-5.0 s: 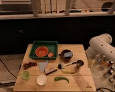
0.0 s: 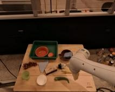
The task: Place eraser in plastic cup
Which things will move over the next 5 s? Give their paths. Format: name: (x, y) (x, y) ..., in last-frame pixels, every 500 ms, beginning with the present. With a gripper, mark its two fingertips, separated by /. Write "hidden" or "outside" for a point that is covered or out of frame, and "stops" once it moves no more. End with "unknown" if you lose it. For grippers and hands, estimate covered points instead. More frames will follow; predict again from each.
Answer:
robot's right gripper: (75, 79)/(67, 66) (73, 79)/(63, 67) (71, 79)/(61, 67) (69, 78)/(58, 67) (67, 78)/(55, 68) (64, 77)/(53, 68) (62, 76)/(51, 68) (60, 76)/(49, 68) (60, 76)/(49, 68) stops

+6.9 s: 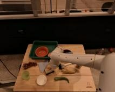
rectangular eraser with black felt: (51, 71) (51, 71) (51, 71) (50, 71) (50, 70) (50, 69) (50, 68) (50, 68) (49, 68) (48, 68) (46, 68)
robot's right gripper: (56, 75)/(48, 66) (55, 76)/(48, 66) (54, 76)/(48, 66) (52, 73)/(50, 70) (51, 71)/(51, 71) (51, 70)/(51, 69) (52, 68)/(51, 67) (50, 66)/(50, 66) (49, 65)/(49, 65) (48, 65)/(48, 64) (47, 65)/(47, 65)

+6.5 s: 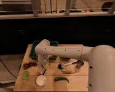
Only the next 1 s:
rectangular eraser with black felt: (43, 69) (42, 70) (40, 72)
white cup: (41, 81) (41, 82) (40, 84)
robot's right gripper: (43, 69)/(43, 69) (42, 70)/(41, 70) (40, 72)/(39, 72)

